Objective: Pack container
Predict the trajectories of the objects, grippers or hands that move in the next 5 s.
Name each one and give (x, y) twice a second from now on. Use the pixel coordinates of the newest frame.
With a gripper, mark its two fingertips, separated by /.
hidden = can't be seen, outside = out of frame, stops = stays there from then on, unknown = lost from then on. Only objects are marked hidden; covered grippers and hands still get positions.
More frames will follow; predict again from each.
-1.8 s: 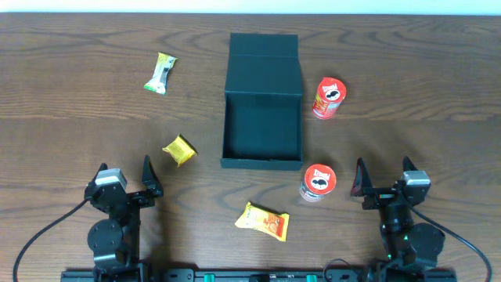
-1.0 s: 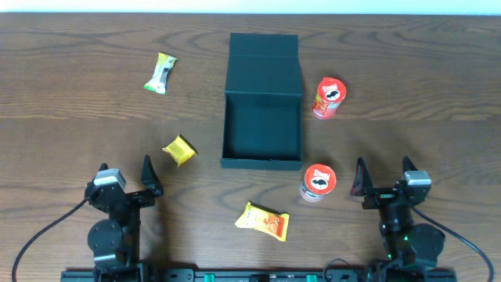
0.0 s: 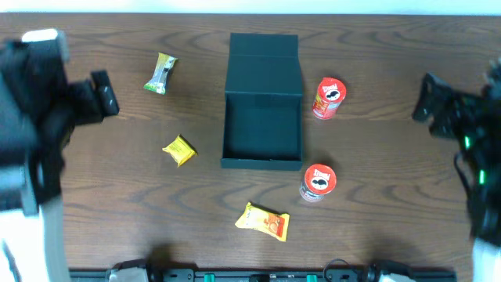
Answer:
red Pringles can: (329, 98) (329, 98) (329, 98) (329, 98) (329, 98) (330, 99) (330, 97) (328, 89) (312, 96) (288, 118) (281, 142)
left gripper: (70, 85)/(105, 75) (118, 71)/(136, 77) (150, 65)/(161, 78) (151, 73)/(169, 81) (147, 80)/(170, 88) (146, 81)/(169, 89) (145, 82)/(169, 90) (145, 83)/(170, 90) (144, 84)/(171, 92) stops
right gripper: (427, 75)/(470, 94) (386, 88)/(423, 105) (359, 96)/(392, 112) (341, 91)/(372, 106) (319, 85)/(348, 99) (318, 89)/(346, 102) (320, 87)/(346, 98) (321, 74)/(347, 86) (309, 76)/(334, 89) (286, 96)/(312, 108) (276, 120)/(302, 130)

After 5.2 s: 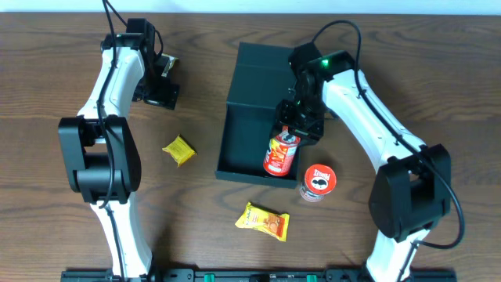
red Pringles can: (282, 152) (279, 151) (274, 151) (270, 149) (267, 146) stops
left gripper: (144, 88)/(172, 96) (144, 88)/(173, 96) (144, 89)/(173, 96) (144, 89)/(173, 97) (140, 86)/(169, 92) (131, 92)/(161, 94) (135, 146)/(164, 146) (162, 146)/(188, 148) stops
right gripper: (276, 129)/(302, 139) (273, 128)/(299, 139) (269, 128)/(294, 139) (264, 122)/(292, 134) (276, 108)/(309, 119) (308, 105)/(347, 116) (322, 160)/(356, 174) (301, 174)/(333, 189) (300, 178)/(331, 193) (302, 179)/(331, 194) (302, 172)/(326, 189)

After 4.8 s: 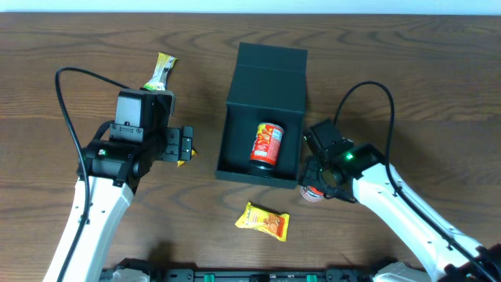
red Pringles can: (267, 146) (264, 146) (261, 146) (259, 147) (255, 147) (249, 144) (244, 142) (238, 140) (233, 138) stops
dark Pringles can with red lid: (318, 183) (307, 169) (296, 156) (288, 156) (281, 156) (278, 153) (276, 147) (269, 138) (263, 130) stops
right gripper: (303, 179)/(330, 194) (300, 160)/(320, 180) (297, 140)/(310, 166) (293, 137)/(308, 162) (289, 134)/(306, 158) (284, 131)/(303, 156) (281, 126)/(302, 152) (273, 116)/(295, 142) (266, 107)/(288, 131) (266, 111)/(282, 129) (268, 121)/(276, 131)

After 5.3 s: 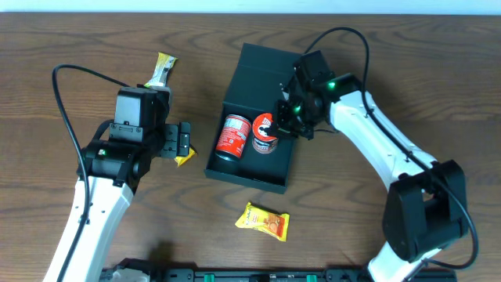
right gripper: (269, 128)/(273, 133) (268, 128)/(272, 133) (269, 134)/(273, 139) (267, 147)/(272, 152) (265, 145)/(271, 148) (264, 141)/(271, 143) (262, 144)/(269, 145) (260, 146)/(267, 148) (259, 148)/(266, 150) (255, 158)/(262, 159) (244, 168)/(252, 170)

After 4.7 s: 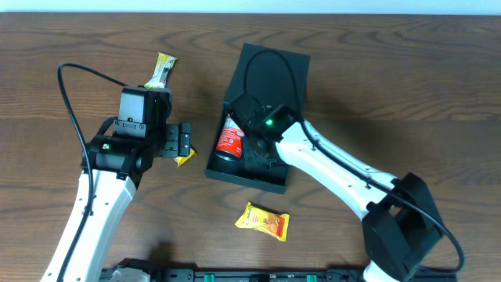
dark green box with open lid: (259, 119) (259, 119) (259, 119) (259, 119) (259, 119) (263, 119) (268, 120) (277, 120) (286, 120) stops
red Pringles can: (233, 138) (233, 138) (233, 138) (233, 138) (233, 138) (241, 139) (256, 141) (272, 142) (283, 142) stops
dark Pringles can with red lid: hidden hidden (268, 157) (268, 157) (268, 157) (275, 156) (286, 156) (299, 154) (310, 153) stops
right gripper: (251, 163)/(258, 164) (240, 172)/(247, 173) (227, 157)/(234, 159) (220, 151)/(227, 153) (218, 149)/(225, 151) (223, 148)/(230, 150) (233, 149)/(240, 150) (245, 143)/(252, 144) (266, 137)/(273, 139) (286, 151)/(293, 153) (292, 166)/(299, 168)

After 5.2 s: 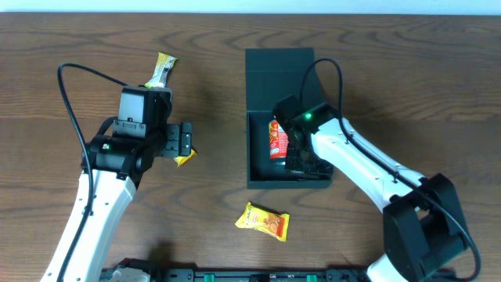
red Pringles can: (283, 142) (281, 141) (281, 141) (281, 140) (281, 140) (275, 140) (274, 139) (275, 136) stops
right gripper: (293, 168)/(300, 170) (293, 161)/(300, 162) (293, 159)/(300, 161) (293, 158)/(300, 160) (289, 161)/(296, 162) (279, 156)/(287, 158) (272, 157)/(279, 161) (269, 155)/(276, 158) (265, 154)/(272, 157) (263, 151)/(270, 154) (261, 147)/(268, 150)

